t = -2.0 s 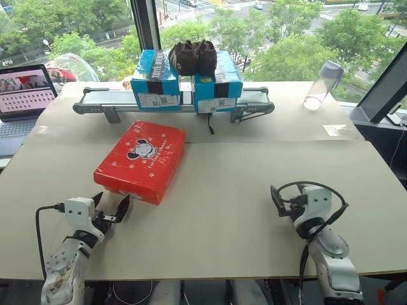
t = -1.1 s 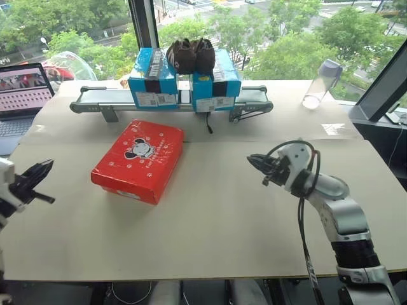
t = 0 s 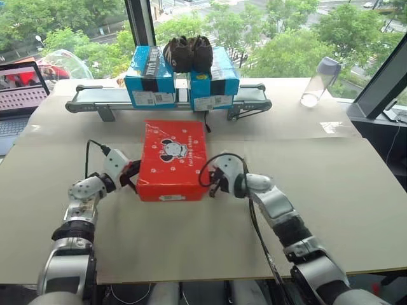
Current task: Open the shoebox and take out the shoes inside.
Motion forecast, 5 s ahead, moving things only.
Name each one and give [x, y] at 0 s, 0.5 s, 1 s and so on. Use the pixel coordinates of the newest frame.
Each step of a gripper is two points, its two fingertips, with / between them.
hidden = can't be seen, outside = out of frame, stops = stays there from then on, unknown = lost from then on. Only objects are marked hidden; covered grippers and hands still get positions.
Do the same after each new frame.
red shoebox: [173, 161] [204, 193] [211, 194] [211, 194] [205, 191] [190, 181] [141, 187] [162, 196] stops
left gripper: [144, 160]/[146, 165] [172, 187]/[174, 191] [132, 165]/[135, 167] [137, 156]/[141, 172] [138, 136]/[141, 172] [110, 98]/[120, 135] [99, 85]/[114, 142] [122, 133]/[135, 169] [113, 133]/[127, 166] [105, 135]/[120, 166] [105, 136]/[121, 167]
right gripper: [203, 179]/[205, 174] [238, 206]/[239, 202] [261, 197]/[264, 195] [279, 190]/[281, 189] [233, 183]/[234, 180] [195, 149]/[196, 144] [121, 152]/[124, 150] [183, 154]/[184, 149] [184, 161]/[179, 139] [185, 166]/[168, 134] [184, 173]/[168, 150]

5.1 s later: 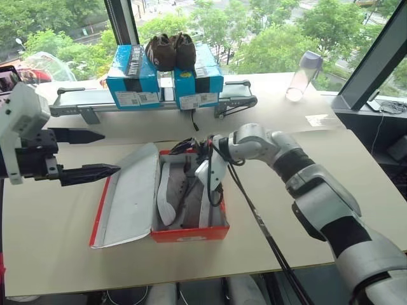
grey shoe with white sole: [174, 193] [170, 194] [173, 189] [202, 159] [232, 128] [255, 137] [262, 166] [265, 173] stops
left gripper: [105, 137]/[121, 168] [108, 139]/[124, 169] [112, 141]/[128, 171] [125, 141]/[139, 170] [138, 142]/[149, 170] [144, 143]/[154, 171] [146, 147]/[156, 174] [146, 146]/[157, 173] [151, 146]/[160, 173] [155, 146]/[164, 172] [155, 148]/[165, 174]
right gripper: [184, 174]/[169, 153] [178, 174]/[168, 160] [180, 169]/[177, 164] [214, 150]/[212, 145] [248, 131]/[247, 126] [272, 145]/[272, 141] [270, 172]/[270, 168] [265, 185]/[266, 181] [244, 196]/[247, 188] [223, 207]/[228, 195] [207, 212]/[213, 199]

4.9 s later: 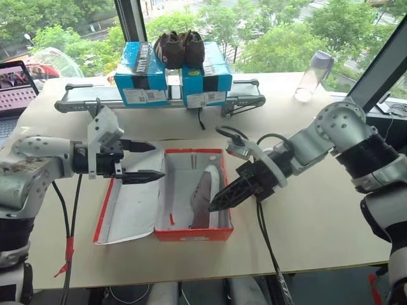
red shoebox: [163, 196] [163, 196] [169, 196] [185, 191] [190, 190] [189, 204] stops
grey shoe with white sole: [205, 199] [205, 199] [209, 196] [218, 193] [224, 180] [214, 164] [260, 106] [304, 152] [292, 168] [306, 174] [308, 170]
left gripper: [156, 148]/[165, 174] [153, 147]/[163, 175] [151, 147]/[162, 173] [151, 147]/[162, 173] [151, 146]/[162, 172] [152, 145]/[164, 172] [162, 142]/[171, 169] [172, 137]/[179, 165] [170, 138]/[176, 165] [169, 137]/[176, 165] [168, 133]/[175, 161]
right gripper: [209, 211]/[215, 197] [201, 217]/[207, 206] [205, 203]/[209, 193] [210, 205]/[206, 197] [214, 198]/[213, 191] [209, 180]/[208, 175] [256, 122]/[256, 117] [294, 161]/[295, 157] [277, 178]/[278, 174] [293, 180]/[293, 176] [314, 174]/[315, 167]

